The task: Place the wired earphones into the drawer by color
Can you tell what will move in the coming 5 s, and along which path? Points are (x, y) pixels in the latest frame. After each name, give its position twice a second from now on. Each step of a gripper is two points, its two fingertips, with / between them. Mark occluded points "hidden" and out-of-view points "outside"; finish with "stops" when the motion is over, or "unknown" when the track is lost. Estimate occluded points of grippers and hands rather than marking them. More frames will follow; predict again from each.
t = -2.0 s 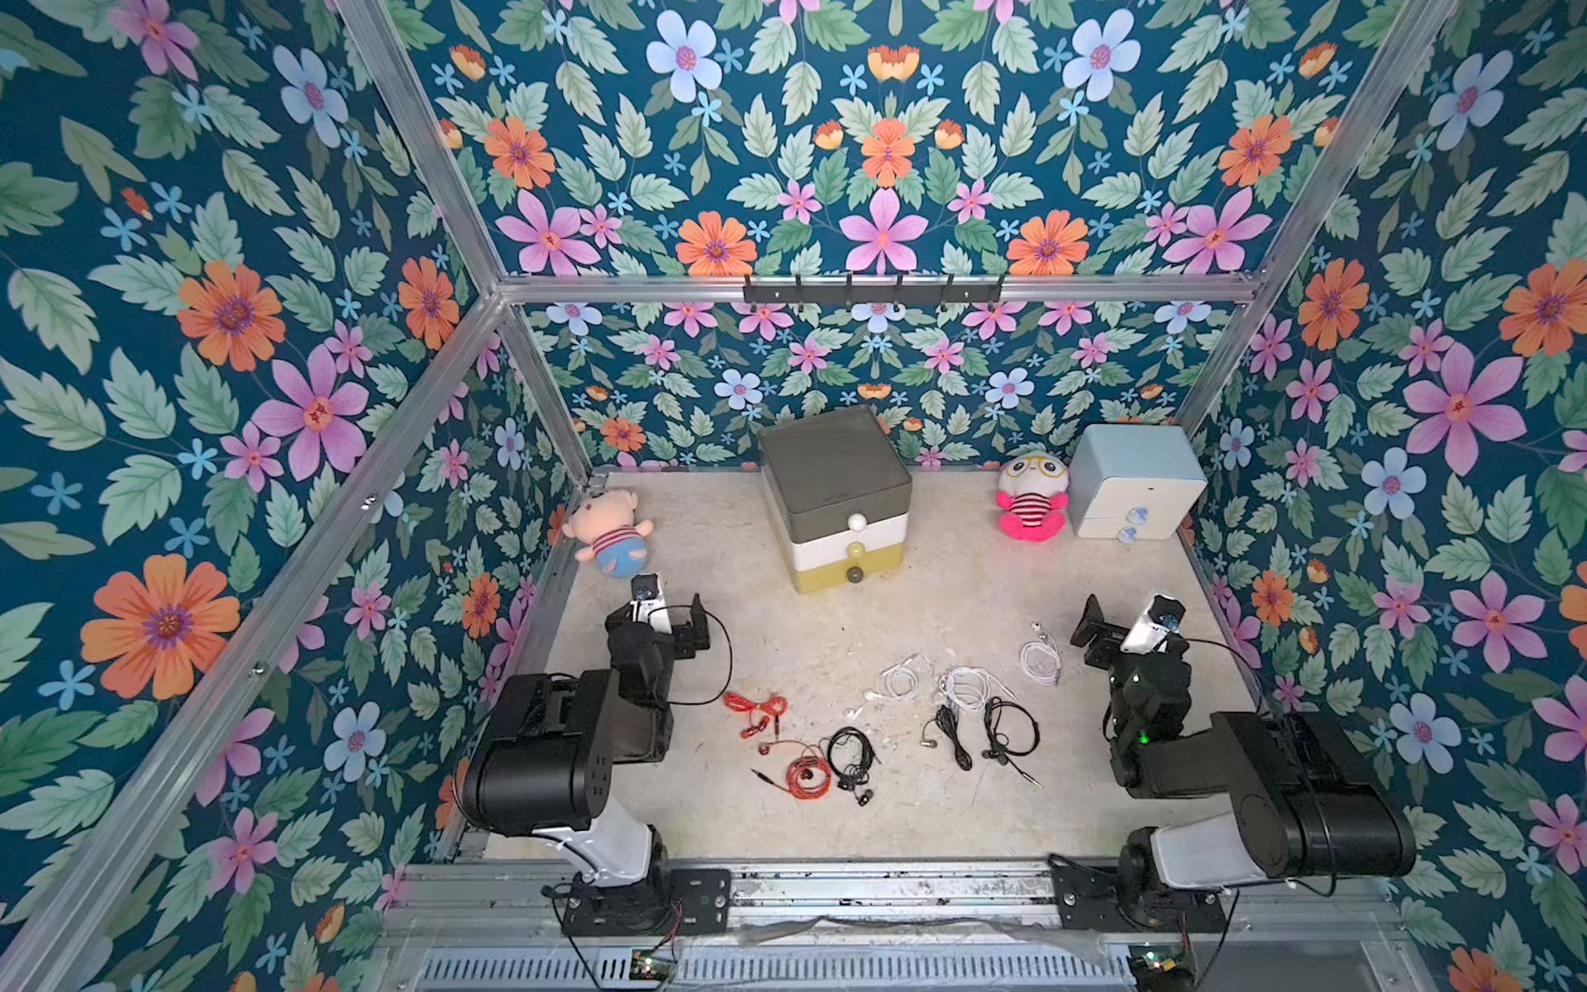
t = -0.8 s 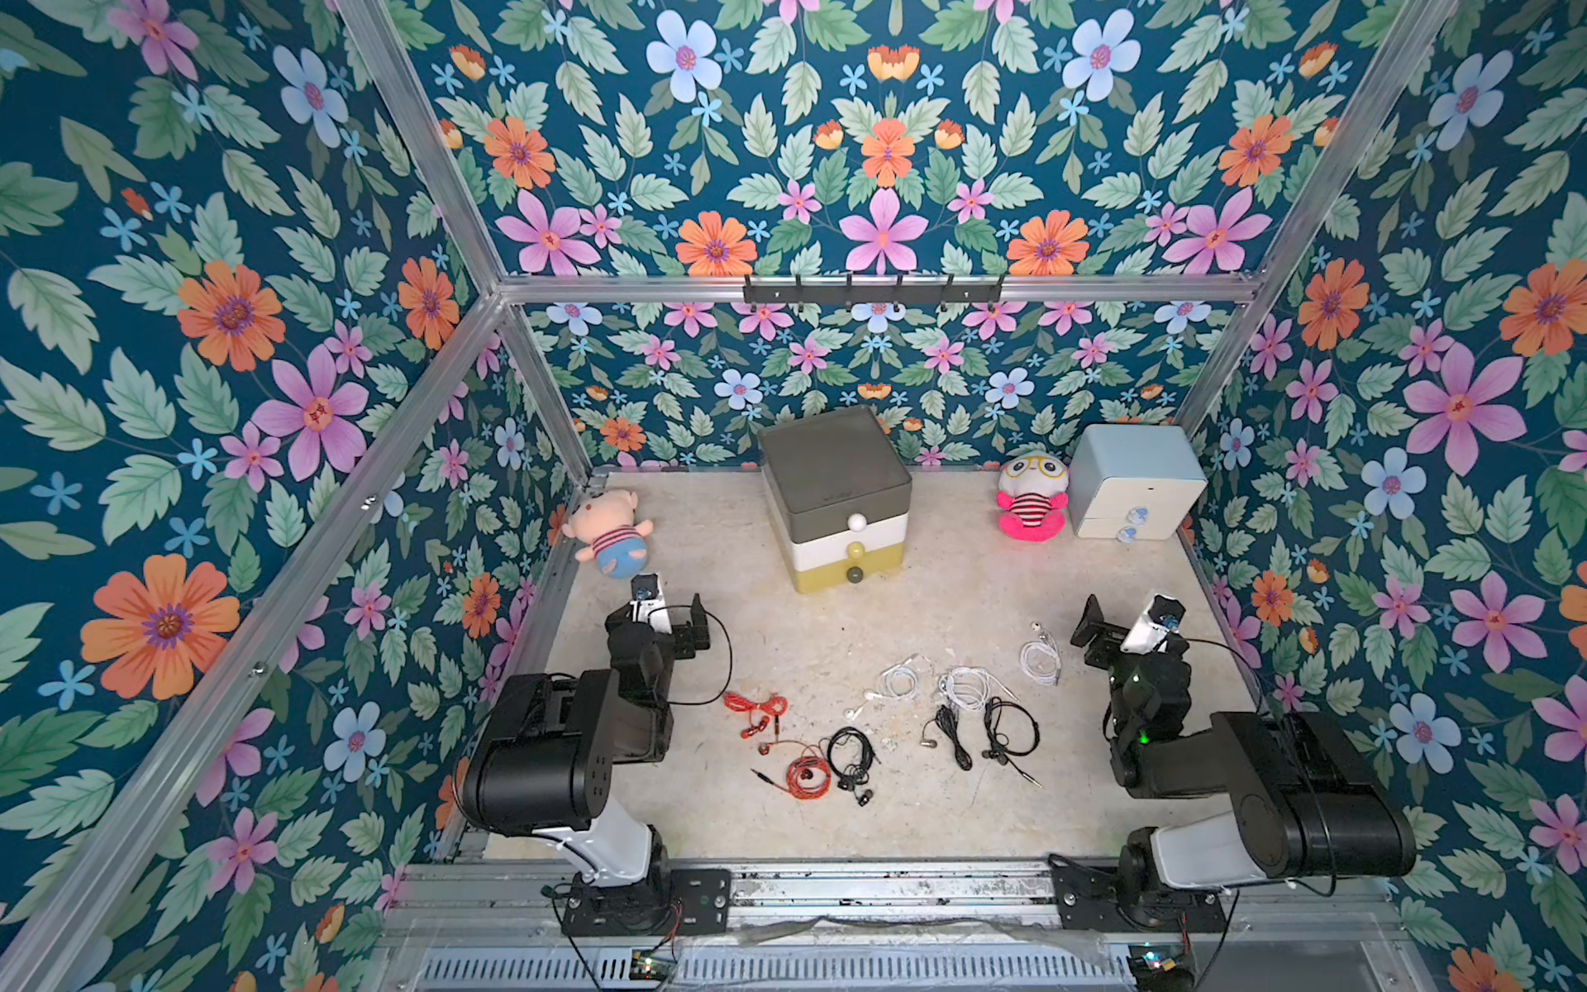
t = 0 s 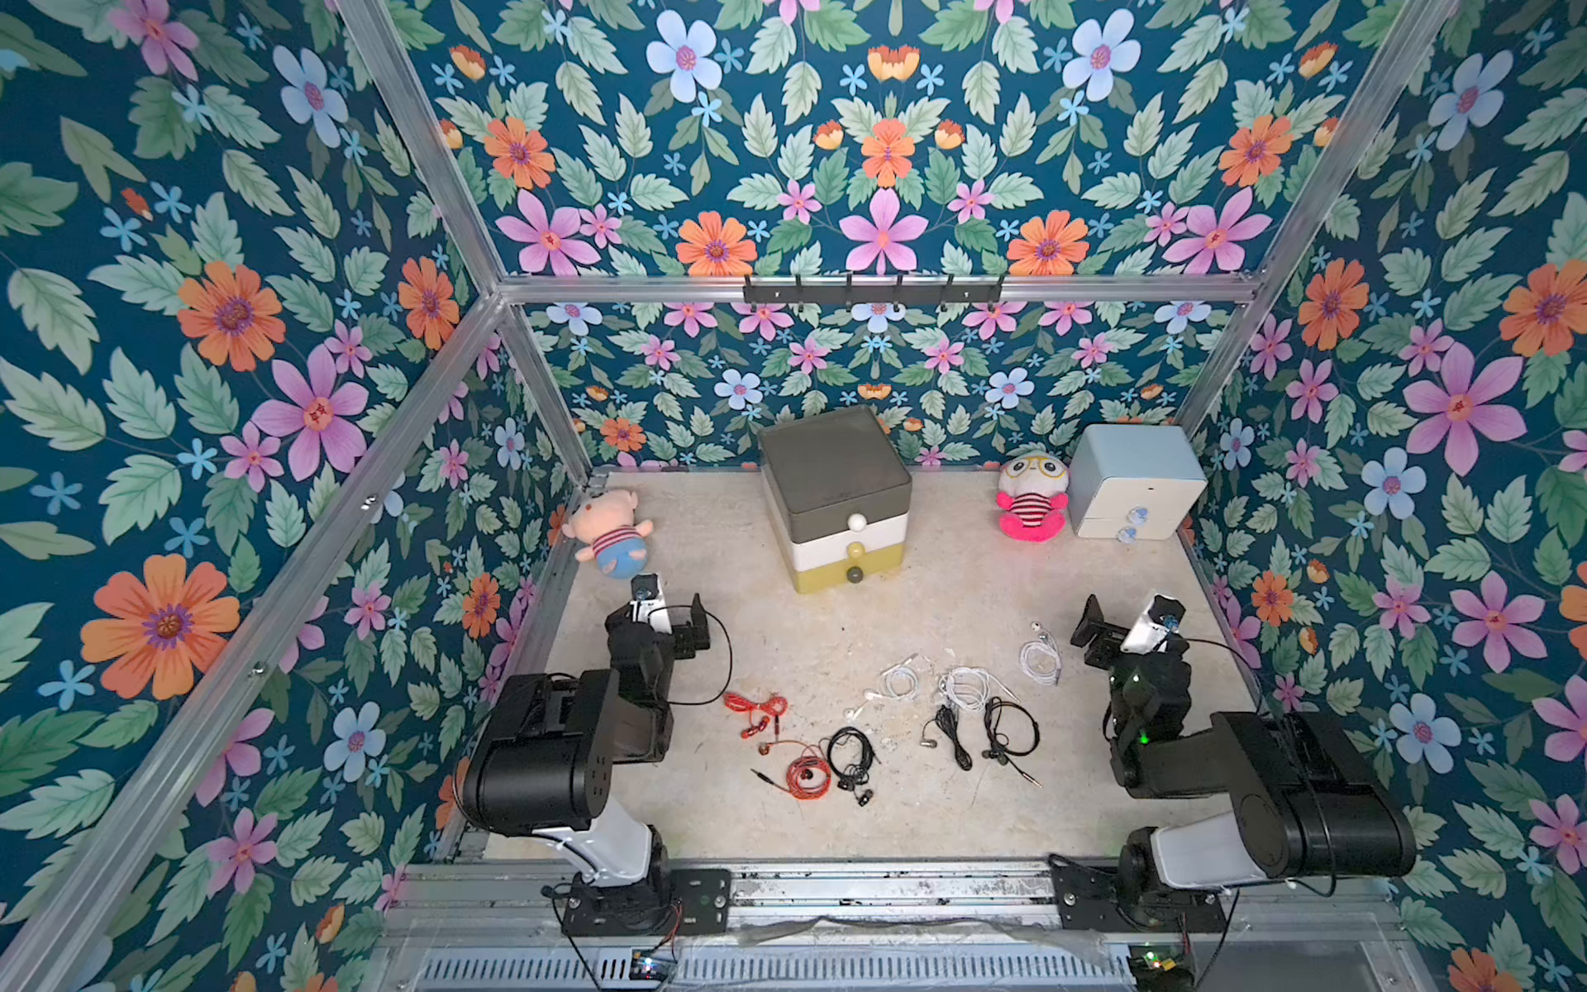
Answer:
dark grey drawer: (838, 486) (838, 486) (838, 486) (838, 486) (838, 486) (838, 486) (838, 486) (838, 486) (838, 486) (846, 503) (854, 516)
left gripper: (625, 600)/(697, 593) (605, 583)/(682, 570) (603, 580)/(670, 563) (668, 584)/(729, 580) (710, 591)/(769, 588) stops
right gripper: (1091, 593)/(1160, 603) (1131, 575)/(1208, 595) (1106, 556)/(1170, 570) (997, 558)/(1049, 565) (909, 545)/(952, 542) (868, 531)/(904, 523) (850, 523)/(876, 513) (848, 521)/(867, 513) (850, 521)/(863, 516) (863, 539)/(875, 532) (873, 554)/(885, 547)

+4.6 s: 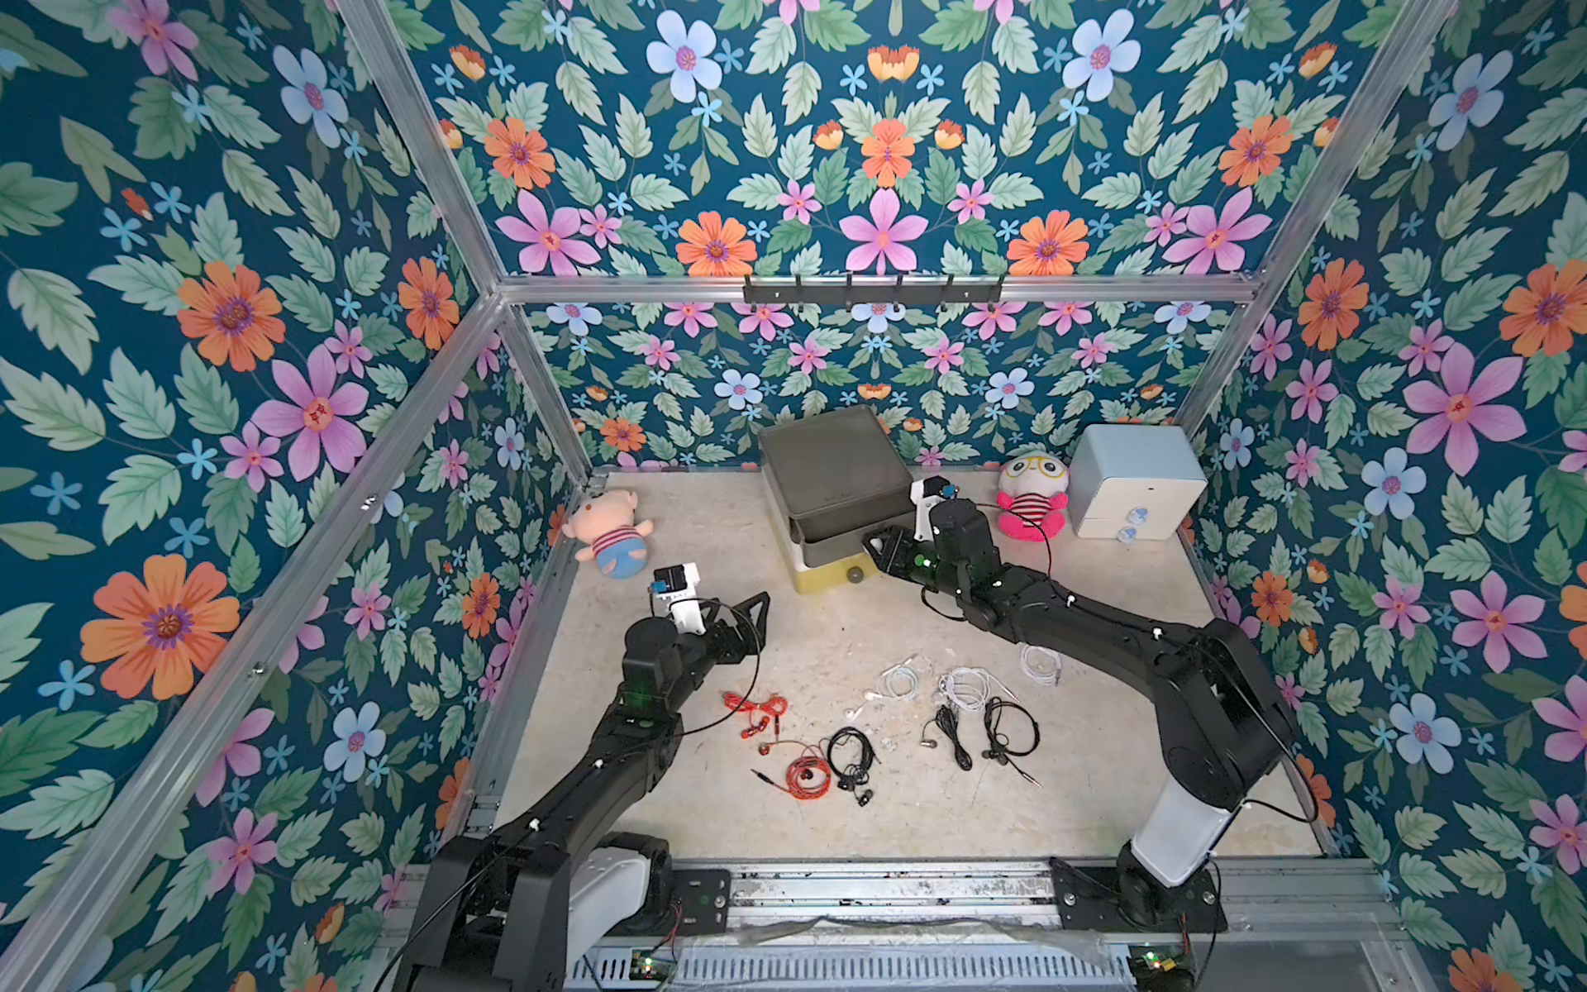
left gripper: (712, 595)/(769, 593) (712, 595)/(769, 593) (712, 595)/(769, 593) (704, 596)/(761, 593) (693, 620)/(747, 615) (698, 661)/(746, 658) (707, 684)/(750, 684) (718, 703)/(753, 706) (737, 709)/(749, 712) (737, 712)/(746, 714) (731, 672)/(741, 675)
right gripper: (865, 543)/(878, 536) (875, 557)/(887, 550) (878, 565)/(898, 557) (897, 570)/(930, 564) (961, 591)/(998, 597) (1008, 611)/(1044, 626) stops

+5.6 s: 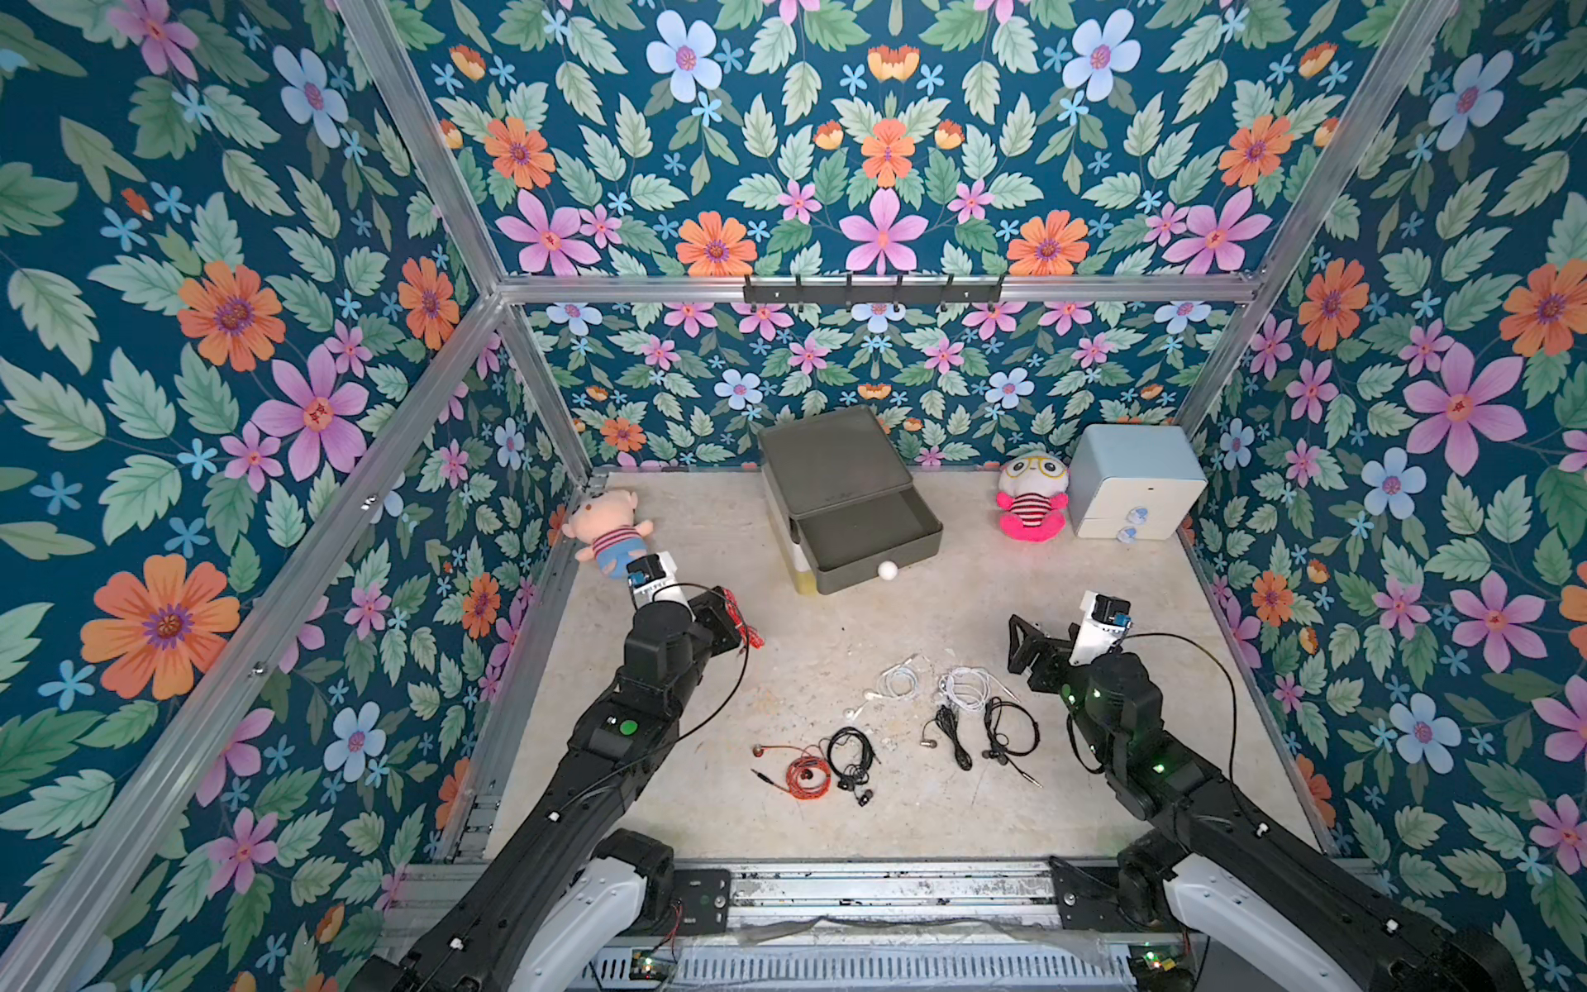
bundled red earphones: (737, 620) (766, 538) (803, 522) (841, 506) (854, 522) (865, 532) stops
left gripper: (722, 600)/(731, 603) (756, 516)/(766, 518) (801, 505)/(811, 508) (846, 494)/(856, 498) (857, 511)/(869, 518) (861, 518)/(881, 532) (838, 518)/(878, 541) (796, 558)/(848, 575) (775, 634)/(825, 646) (768, 707)/(812, 718) (776, 751)/(811, 761)
right gripper: (1012, 615)/(1046, 632) (1012, 615)/(1046, 632) (1012, 615)/(1046, 632) (1012, 615)/(1046, 632) (1012, 615)/(1046, 632) (1012, 615)/(1046, 632) (1007, 617)/(1046, 631) (982, 627)/(1032, 626) (963, 635)/(1015, 626) stops

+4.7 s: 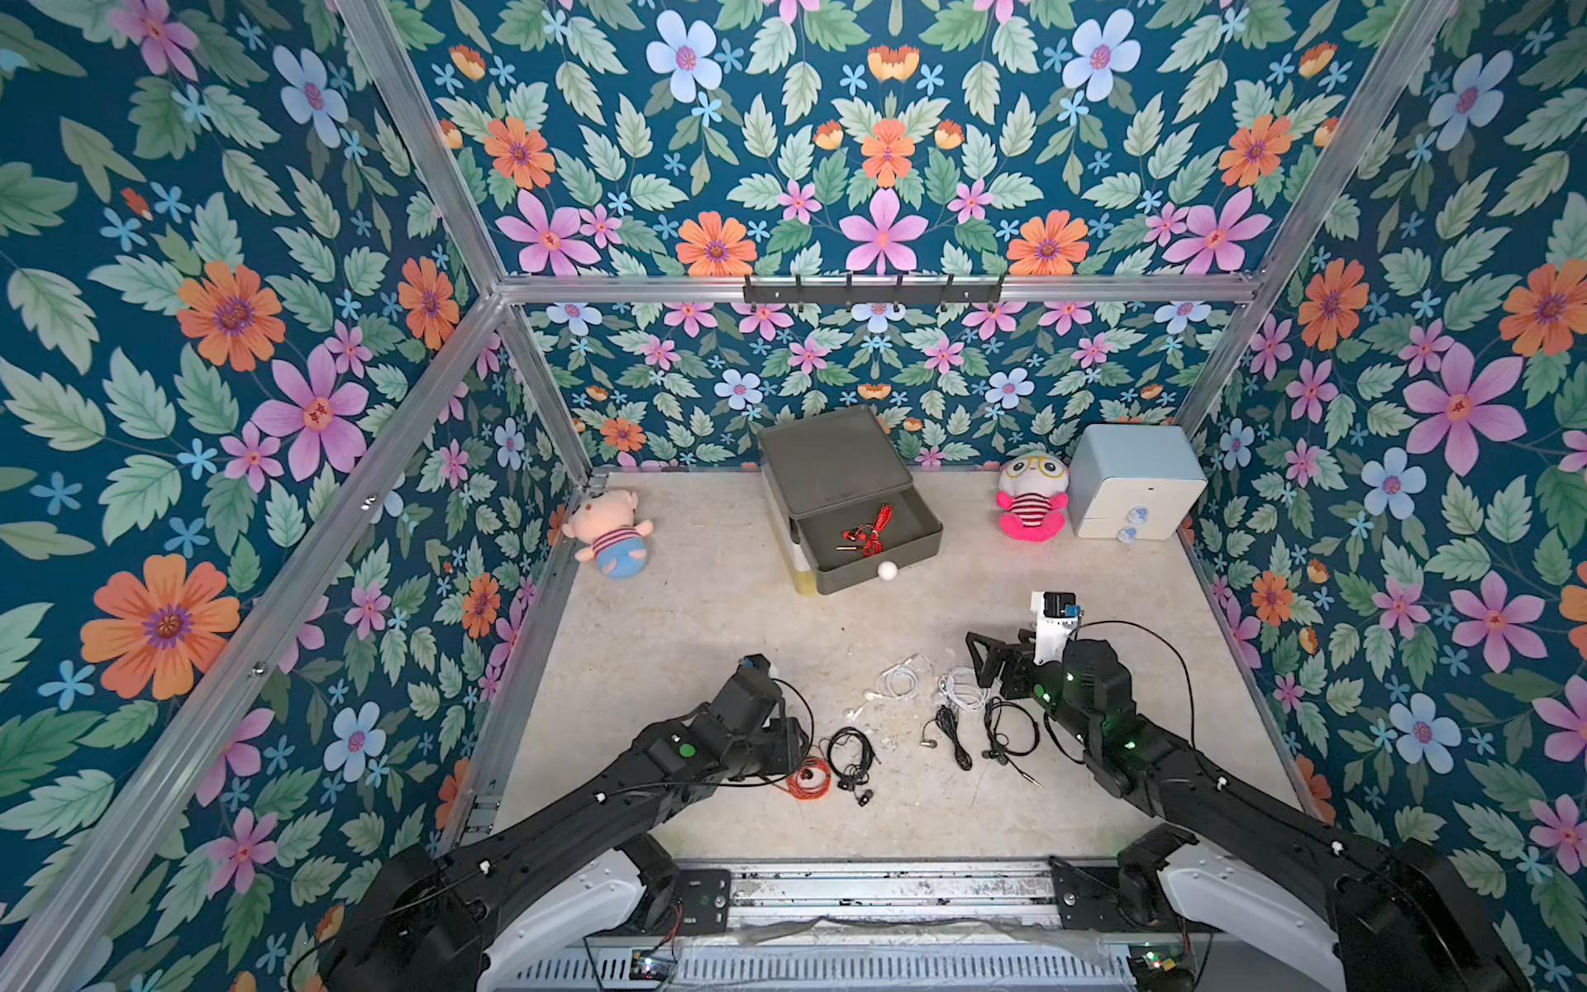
coiled red earphones: (798, 771) (801, 771) (803, 771) (801, 763) (793, 730) (793, 676) (793, 615) (815, 541) (838, 505) (850, 510) (859, 521)
left gripper: (766, 734)/(808, 744) (783, 762)/(813, 772) (790, 766)/(803, 772) (787, 758)/(797, 763) (778, 729)/(788, 734) (771, 681)/(781, 686) (771, 620)/(781, 623) (796, 553)/(806, 556) (825, 517)/(835, 519) (840, 518)/(850, 521) (837, 517)/(861, 527)

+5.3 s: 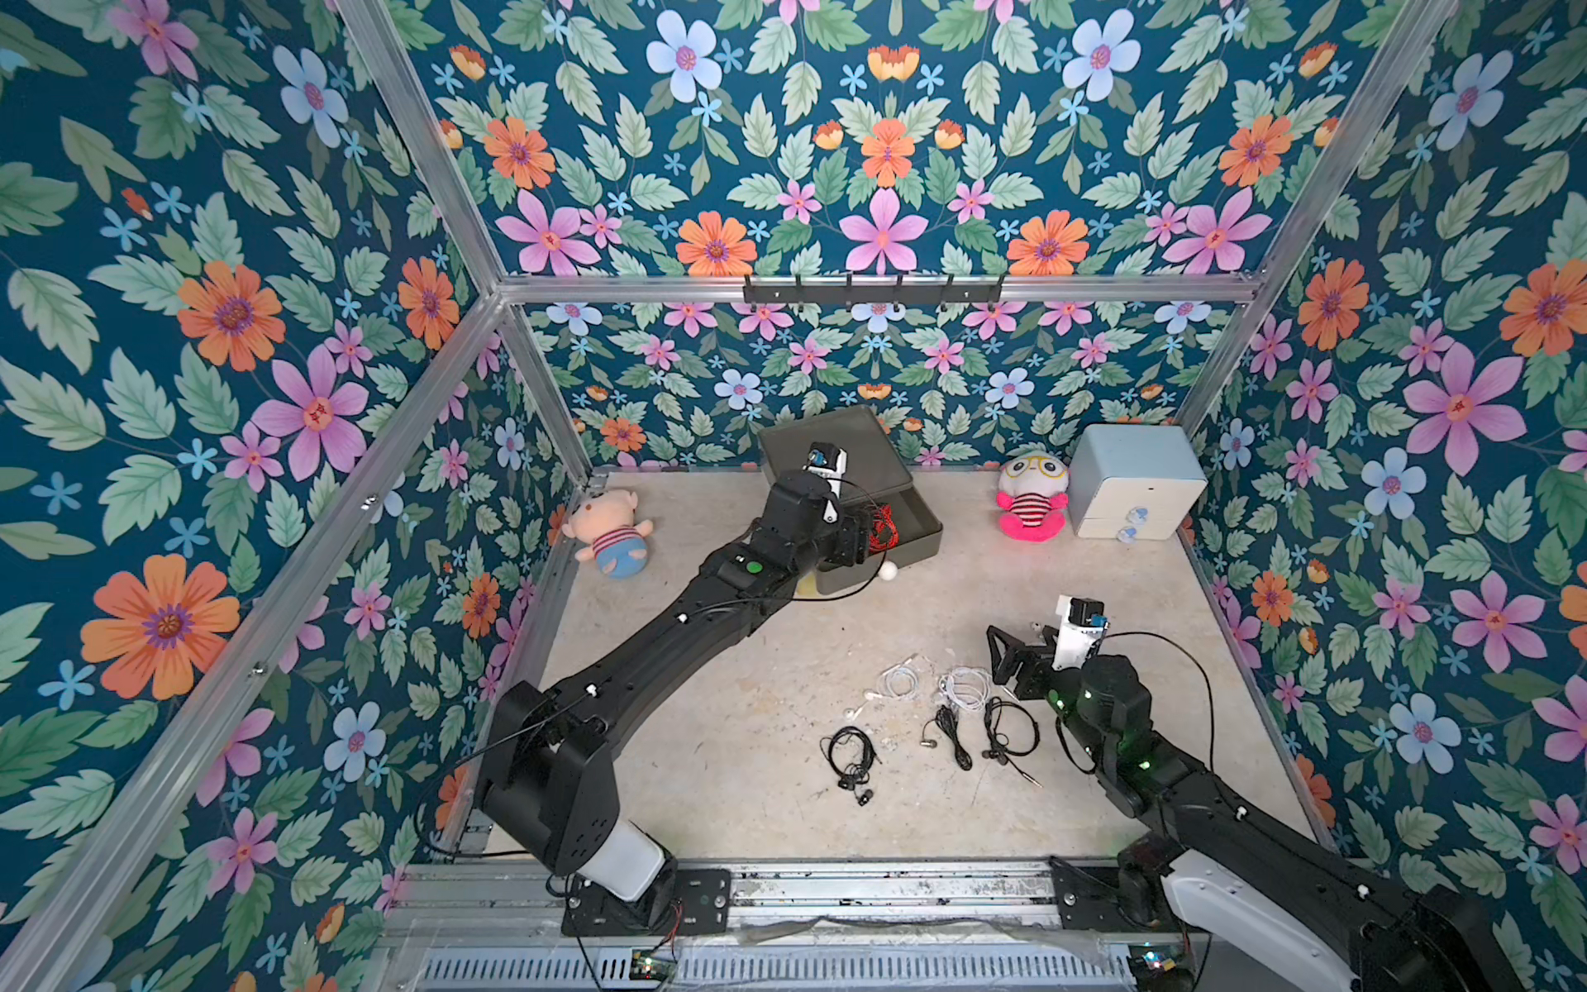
dark grey drawer: (860, 526) (860, 526) (860, 526) (860, 526) (860, 526) (860, 524) (856, 518) (849, 508) (844, 497) stops
left gripper: (831, 511)/(870, 528) (759, 570)/(813, 574) (717, 608)/(781, 608) stops
right gripper: (989, 625)/(1041, 625) (937, 618)/(983, 607) (902, 598)/(944, 594) (888, 581)/(925, 580) (878, 568)/(907, 565) (875, 567)/(904, 561) (870, 560)/(897, 553) (861, 551)/(889, 542) (854, 540)/(881, 530) (847, 525)/(874, 518) (843, 519)/(871, 512)

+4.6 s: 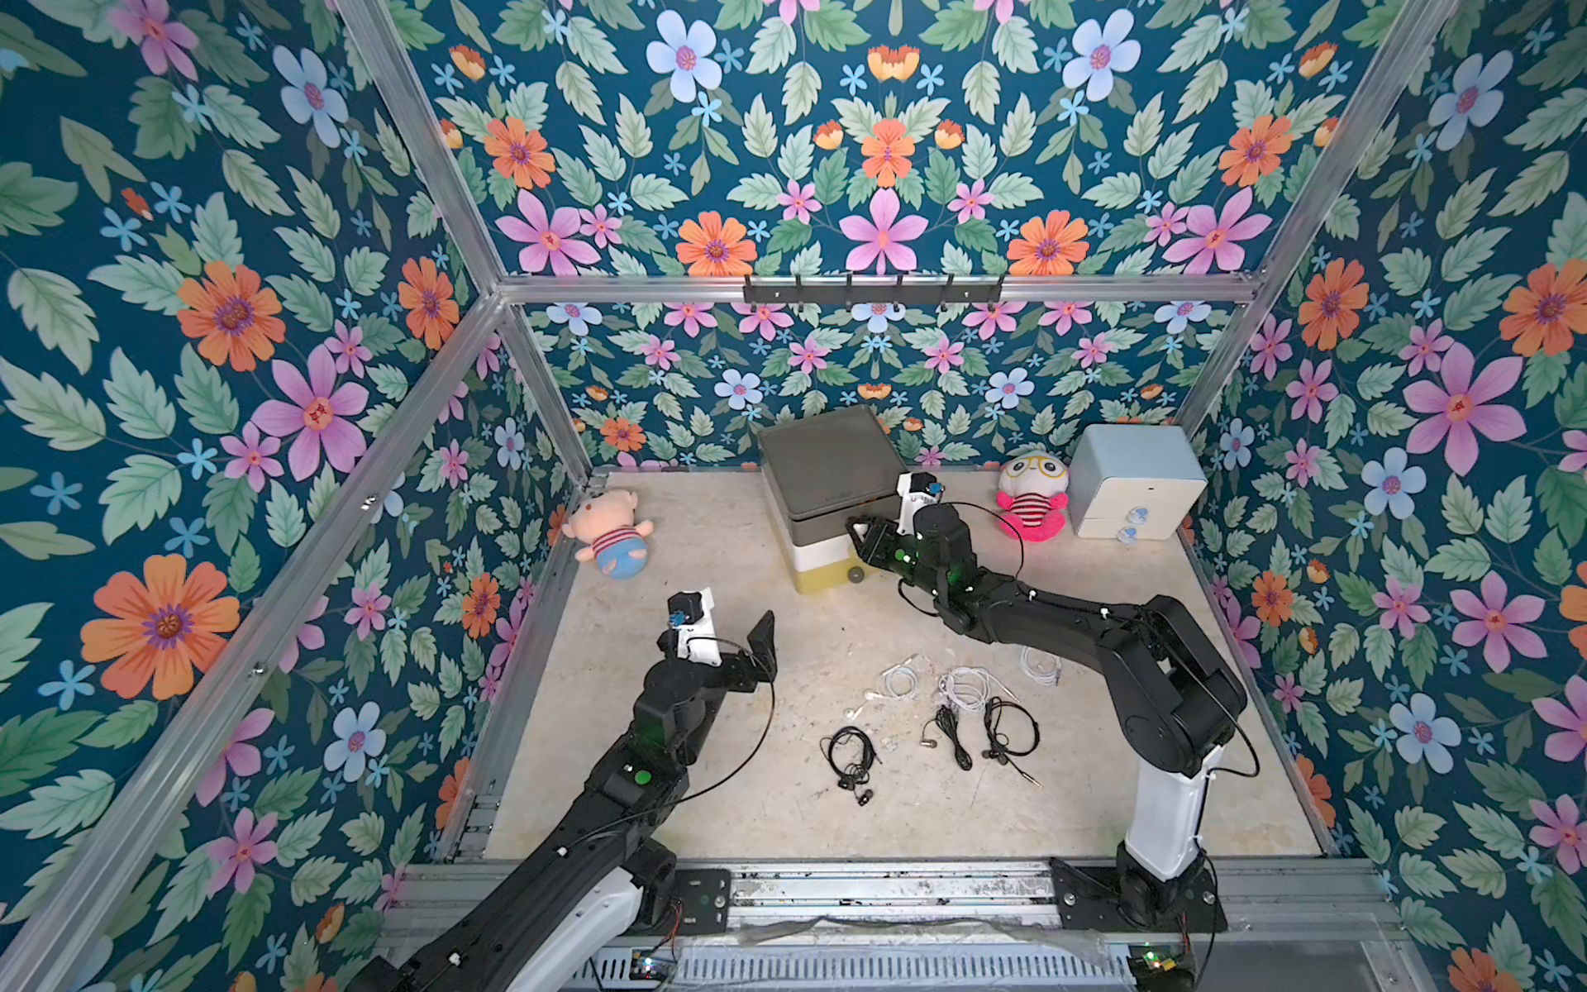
white drawer: (838, 516) (838, 516) (838, 516) (838, 516) (838, 516) (838, 516) (841, 521) (846, 531) (850, 543) (855, 554) (859, 564)
right gripper: (846, 523)/(873, 516) (843, 518)/(870, 511) (859, 550)/(886, 543) (858, 558)/(885, 553) (850, 550)/(873, 545) (848, 546)/(863, 541) (850, 548)/(863, 543) (858, 560)/(870, 556) (863, 573)/(875, 568) (866, 586)/(879, 581) (869, 599)/(881, 594)

